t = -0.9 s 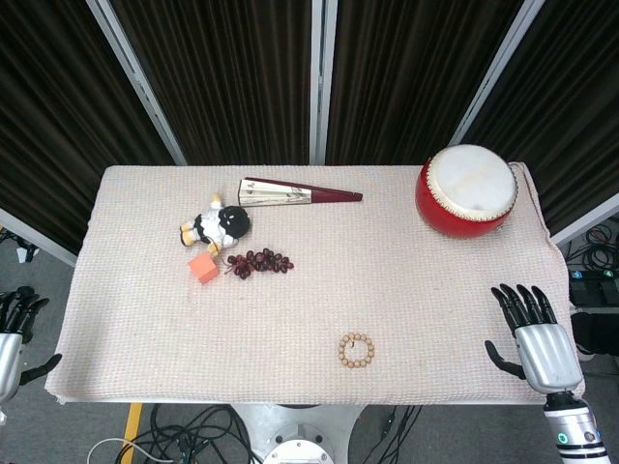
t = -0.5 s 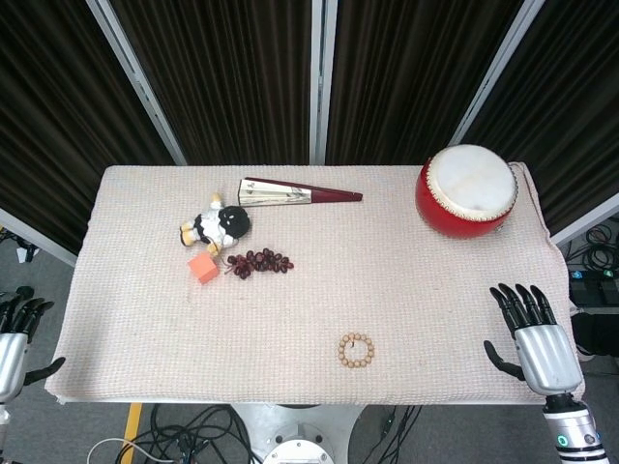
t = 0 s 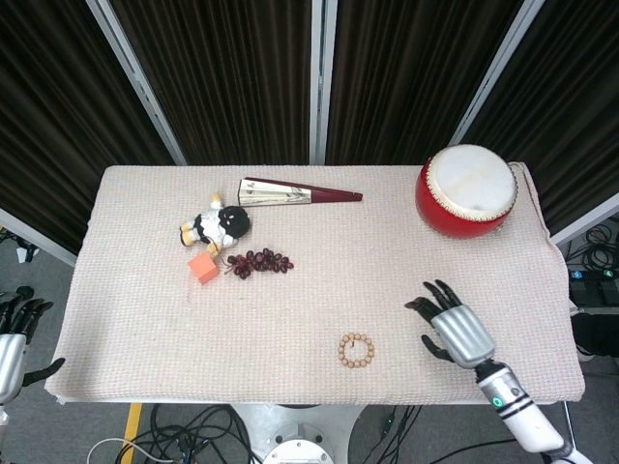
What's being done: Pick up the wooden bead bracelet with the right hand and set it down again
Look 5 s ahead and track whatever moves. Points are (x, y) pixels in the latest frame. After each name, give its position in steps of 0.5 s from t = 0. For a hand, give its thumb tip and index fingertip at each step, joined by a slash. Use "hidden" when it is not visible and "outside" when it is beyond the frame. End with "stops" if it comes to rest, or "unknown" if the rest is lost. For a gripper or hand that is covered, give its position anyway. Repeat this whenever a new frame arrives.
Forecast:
wooden bead bracelet: (356, 350) (356, 350) (356, 350) (359, 345) (384, 314) (381, 308) (377, 298) (371, 287) (374, 276) (380, 275) (376, 268)
left robot hand: (64, 360)/(52, 304) (58, 360)/(46, 305) (56, 361)/(44, 305) (55, 361)/(43, 305) (62, 359)/(52, 304) (66, 357)/(57, 302) (68, 357)/(60, 302) (71, 356)/(62, 301) stops
right robot hand: (424, 336)/(406, 305) (364, 341)/(348, 322) (346, 348)/(328, 333) (350, 340)/(335, 325) (383, 315)/(379, 307) (382, 308)/(383, 299) (373, 306)/(379, 290) (366, 299)/(372, 280) (372, 289)/(376, 270) (377, 289)/(381, 268) (373, 285)/(373, 264)

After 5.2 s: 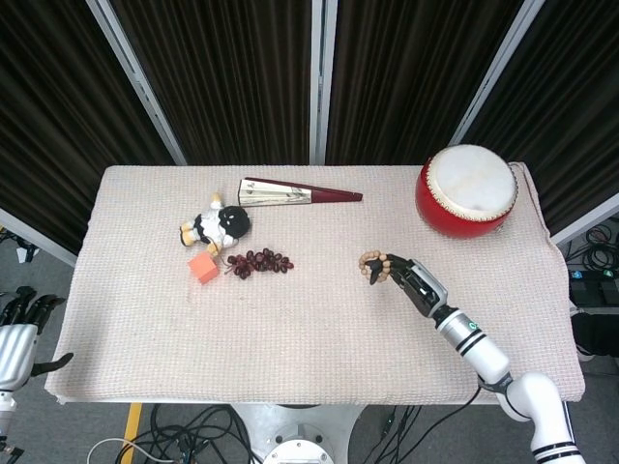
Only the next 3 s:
wooden bead bracelet: (374, 266) (385, 260) (393, 273) (384, 297) (384, 307) stops
right robot hand: (371, 283)/(369, 262) (379, 277)/(380, 256) (390, 285)/(389, 266) (392, 296)/(391, 274) (422, 299)/(428, 253) (478, 325)/(482, 274) (480, 343)/(484, 292)

